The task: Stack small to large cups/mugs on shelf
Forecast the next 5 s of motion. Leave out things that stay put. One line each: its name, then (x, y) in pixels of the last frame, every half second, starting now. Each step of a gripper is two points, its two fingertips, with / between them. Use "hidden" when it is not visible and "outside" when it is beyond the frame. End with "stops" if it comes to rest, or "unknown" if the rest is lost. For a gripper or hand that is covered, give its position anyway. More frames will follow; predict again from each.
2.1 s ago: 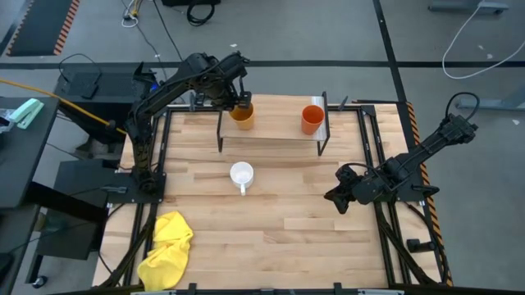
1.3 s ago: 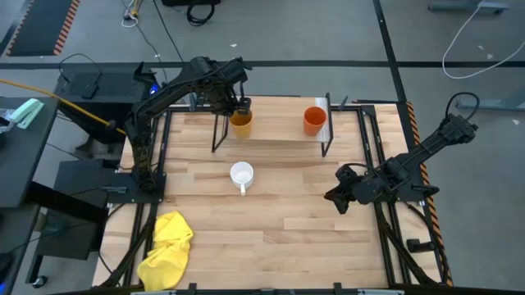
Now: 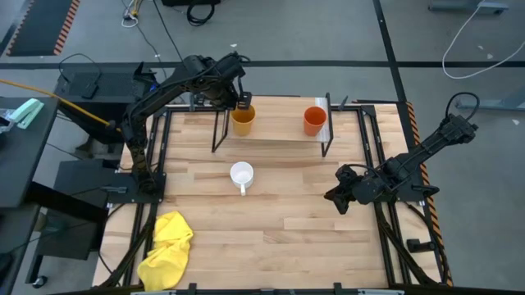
robot's left gripper: (231, 109)/(235, 109) (230, 104)/(235, 104) (234, 104)/(238, 105) (227, 131)/(230, 134) (226, 172)/(229, 174) (213, 195)/(216, 196) (205, 208)/(205, 208) (224, 216)/(225, 216) (230, 199)/(230, 199) (226, 198)/(227, 198) (233, 193)/(234, 193)
robot's right gripper: (324, 197)/(326, 195) (324, 197)/(326, 195) (324, 197)/(326, 195) (328, 198)/(329, 196) (345, 182)/(346, 180) (357, 191)/(359, 188) (342, 214)/(343, 213) (326, 212)/(328, 210) (323, 214)/(324, 212) stops

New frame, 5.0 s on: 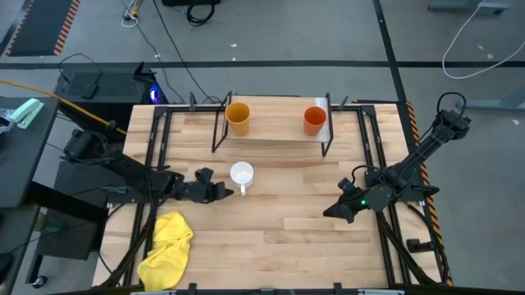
robot's left gripper: (233, 193)/(234, 193) (236, 188)/(237, 187) (237, 192)/(239, 192) (242, 189)/(244, 188) (243, 188)/(244, 188) (244, 188)/(246, 187) (244, 188)/(245, 187) (244, 191)/(245, 191) stops
robot's right gripper: (323, 215)/(324, 213) (323, 215)/(324, 213) (323, 215)/(324, 213) (323, 214)/(324, 213) (323, 215)/(324, 213) (323, 214)/(323, 213) (323, 214)/(323, 213) (311, 202)/(312, 201) (285, 193)/(286, 193) (266, 192)/(268, 191) (258, 178)/(260, 178)

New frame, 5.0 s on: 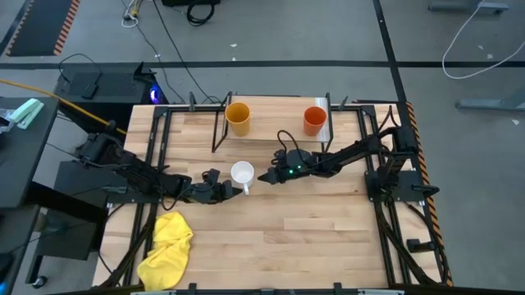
robot's left gripper: (241, 192)/(242, 191) (242, 191)/(243, 190) (246, 188)/(247, 187) (244, 190)/(246, 189) (245, 189)/(247, 189) (239, 191)/(240, 191) (234, 210)/(235, 210) (231, 204)/(232, 205) (224, 192)/(224, 192) (234, 192)/(235, 192) (241, 188)/(241, 188)
robot's right gripper: (258, 178)/(260, 178) (256, 172)/(259, 172) (256, 172)/(259, 172) (256, 172)/(259, 172) (257, 173)/(259, 172) (259, 180)/(261, 179) (259, 192)/(262, 191) stops

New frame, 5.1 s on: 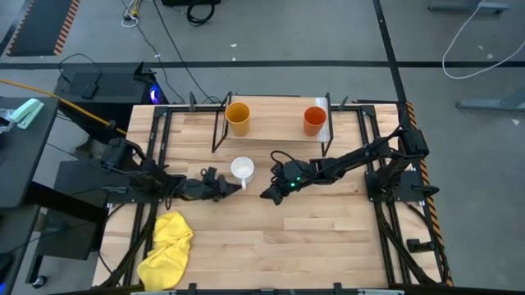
robot's right gripper: (260, 197)/(262, 195) (260, 197)/(262, 195) (260, 197)/(262, 195) (260, 197)/(262, 194) (259, 178)/(261, 177) (262, 174)/(264, 173) (262, 174)/(264, 173) (259, 185)/(261, 183) (256, 174)/(258, 173) (252, 177)/(254, 176) (249, 183)/(251, 182)

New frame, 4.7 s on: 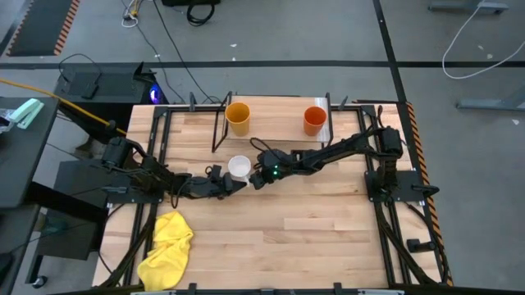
white mug: (240, 170) (240, 170) (240, 171) (246, 172) (247, 172) (248, 170) (249, 169) (257, 167) (273, 160) (282, 138) (287, 124)
robot's left gripper: (246, 184)/(246, 184) (246, 184)/(247, 183) (246, 185)/(246, 184) (248, 184)/(249, 183) (250, 186)/(250, 185) (251, 185)/(251, 184) (252, 182)/(252, 182) (260, 180)/(260, 180) (276, 174)/(276, 174) (291, 148)/(291, 148) (288, 135)/(289, 135)
robot's right gripper: (248, 181)/(251, 180) (249, 184)/(251, 182) (249, 185)/(251, 183) (249, 187)/(251, 186) (249, 188)/(252, 186) (250, 188)/(253, 187) (267, 183)/(269, 181) (282, 191)/(284, 188) (304, 183)/(306, 180) (313, 190)/(315, 186) (321, 189)/(322, 186)

